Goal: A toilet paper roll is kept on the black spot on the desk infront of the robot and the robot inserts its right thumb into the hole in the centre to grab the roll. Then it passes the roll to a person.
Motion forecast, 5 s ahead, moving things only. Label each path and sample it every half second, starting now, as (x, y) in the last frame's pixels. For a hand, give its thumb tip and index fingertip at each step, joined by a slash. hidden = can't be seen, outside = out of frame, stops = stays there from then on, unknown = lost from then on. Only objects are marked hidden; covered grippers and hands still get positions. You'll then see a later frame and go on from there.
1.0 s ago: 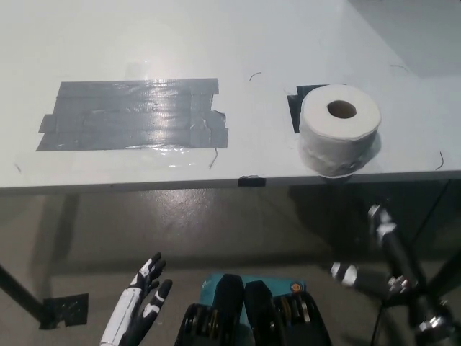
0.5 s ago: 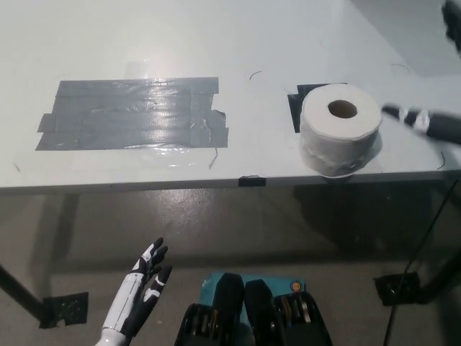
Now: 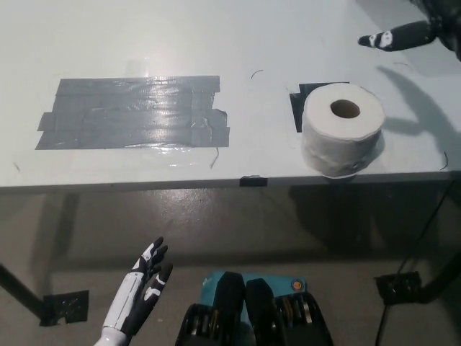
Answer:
white toilet paper roll: (342, 130) (342, 130) (342, 130) (342, 130) (342, 130) (342, 130) (342, 130) (336, 124) (332, 121) (337, 113) (345, 102)
left robot hand: (170, 265)/(161, 238) (172, 256)/(163, 228) (174, 249)/(165, 221) (175, 248)/(166, 219) (175, 247)/(168, 219) (177, 242)/(169, 214) (178, 241)/(170, 213) (179, 238)/(171, 210) (179, 234)/(171, 206) (178, 230)/(172, 203) (176, 224)/(172, 197)
right robot hand: (359, 41)/(408, 0) (344, 95)/(341, 38) (338, 105)/(327, 47) (348, 107)/(333, 53) (352, 110)/(339, 55) (348, 113)/(335, 62) (339, 115)/(322, 68) (333, 114)/(319, 78) (333, 110)/(329, 83) (345, 105)/(331, 97) (362, 107)/(306, 136)

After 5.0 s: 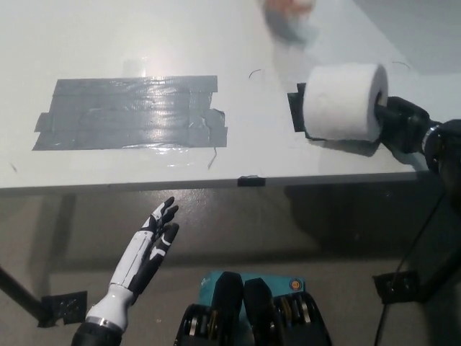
white toilet paper roll: (345, 102) (362, 82) (366, 26) (333, 29) (296, 33) (265, 49) (249, 75) (246, 68) hidden hidden hidden
left robot hand: (176, 224)/(172, 197) (178, 195)/(177, 168) (180, 190)/(179, 163) (183, 193)/(179, 165) (187, 195)/(181, 166) (192, 196)/(183, 167) (194, 197)/(184, 167) (197, 198)/(184, 168) (197, 200)/(184, 170) (194, 202)/(182, 175) (176, 239)/(177, 217)
right robot hand: (362, 107)/(306, 136) (356, 94)/(300, 127) (362, 40)/(331, 56) (344, 38)/(319, 57) (316, 43)/(300, 66) (285, 55)/(286, 62) (276, 79)/(287, 48) (287, 75)/(305, 33) (311, 53)/(339, 0) (308, 149)/(331, 69) (304, 266)/(339, 202)
human hand: (267, 4)/(288, 18) (236, 75)/(259, 130) (216, 80)/(236, 133) (215, 62)/(240, 117) (223, 43)/(250, 102) (232, 32)/(246, 91) (234, 30)/(234, 90) (228, 24)/(232, 84) outside outside outside

